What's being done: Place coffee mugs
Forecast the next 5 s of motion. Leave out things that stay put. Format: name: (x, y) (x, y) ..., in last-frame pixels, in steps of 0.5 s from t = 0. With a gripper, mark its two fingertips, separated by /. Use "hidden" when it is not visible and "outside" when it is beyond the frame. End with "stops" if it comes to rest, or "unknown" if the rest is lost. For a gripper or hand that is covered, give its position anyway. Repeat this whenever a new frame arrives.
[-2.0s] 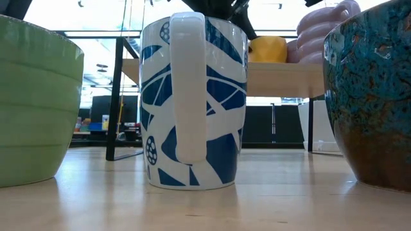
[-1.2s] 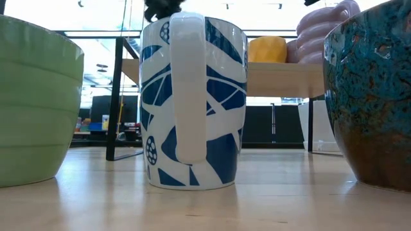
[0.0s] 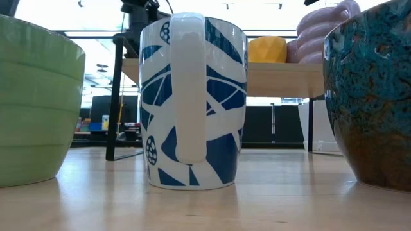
robot's left gripper: (141, 83)/(140, 82) (140, 92)/(137, 92) (153, 96)/(143, 100) (154, 107)/(145, 110) (156, 107)/(147, 110) (155, 107)/(147, 110) (151, 108)/(148, 109) (153, 102)/(152, 102) (173, 66)/(172, 66) (185, 39)/(185, 39) (185, 35)/(184, 36)

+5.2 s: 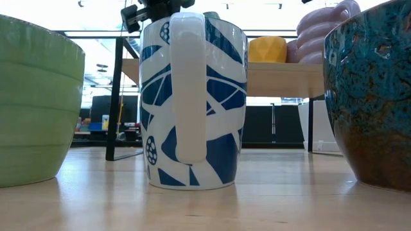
plain teal mug: (208, 37) (208, 35) (214, 36) (215, 38) (218, 39) (222, 41) (225, 42) stops
robot's left gripper: (185, 32)/(185, 32) (186, 29)/(185, 30) (195, 33)/(194, 34) (197, 34)/(195, 35) (200, 32)/(196, 35) (205, 27)/(199, 32) (212, 21)/(205, 27) (212, 21)/(205, 27) (199, 5)/(193, 9) (173, 4)/outside outside

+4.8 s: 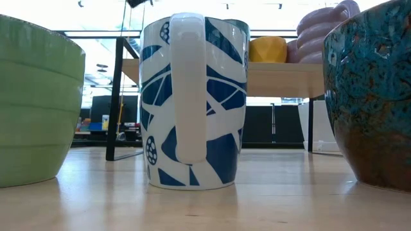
mottled blue and brown mug: (392, 95) (392, 95) (392, 95) (392, 95) (392, 95) (392, 96) (388, 91) (362, 56) (336, 21) (280, 20) (251, 18)
robot's left gripper: outside outside (148, 2)/outside (139, 1)/outside (137, 3)/outside (135, 7)/(129, 1) (133, 12)/(126, 6) (133, 12)/(126, 6) (130, 16)/(123, 11) (129, 18)/(122, 13) (128, 20)/(121, 15)
robot's right gripper: outside outside outside outside outside outside/(405, 10) outside outside outside outside outside

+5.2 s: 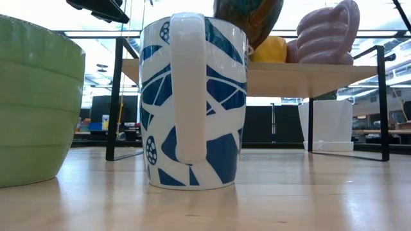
mottled blue and brown mug: (247, 17) (259, 20) (271, 23) (272, 28) (270, 30) (266, 32) (266, 32) (269, 31) stops
robot's right gripper: outside outside outside (265, 5)/(266, 8) (263, 8)/(264, 12) (257, 12)/(259, 15) (257, 13)/(259, 16) (262, 11)/(263, 15) (264, 7)/(265, 11) (266, 4)/(267, 9) outside/(268, 7)

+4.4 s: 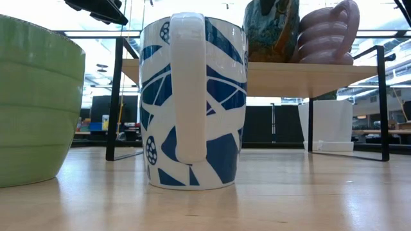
robot's left gripper: (127, 22)/(120, 17) (127, 21)/(120, 16) (146, 0)/outside (191, 8)/outside (209, 28)/(210, 24) (226, 30)/(229, 27) (231, 27)/(234, 24) (234, 16)/(237, 11) (233, 11)/(235, 5) outside outside
robot's right gripper: (265, 5)/(266, 10) outside/(268, 8) outside outside outside outside outside outside outside outside outside

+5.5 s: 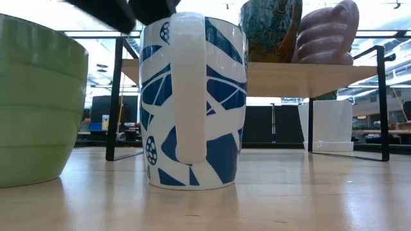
blue and white patterned mug: (193, 101) (182, 100) (196, 3) (204, 8) (209, 20) (209, 26) (211, 29) (212, 30) stops
robot's left gripper: (169, 35)/(123, 24) (153, 51)/(144, 51) outside outside outside (193, 0)/outside (198, 9)/(195, 8) (201, 9)/(198, 8) (208, 9)/(198, 9) outside outside

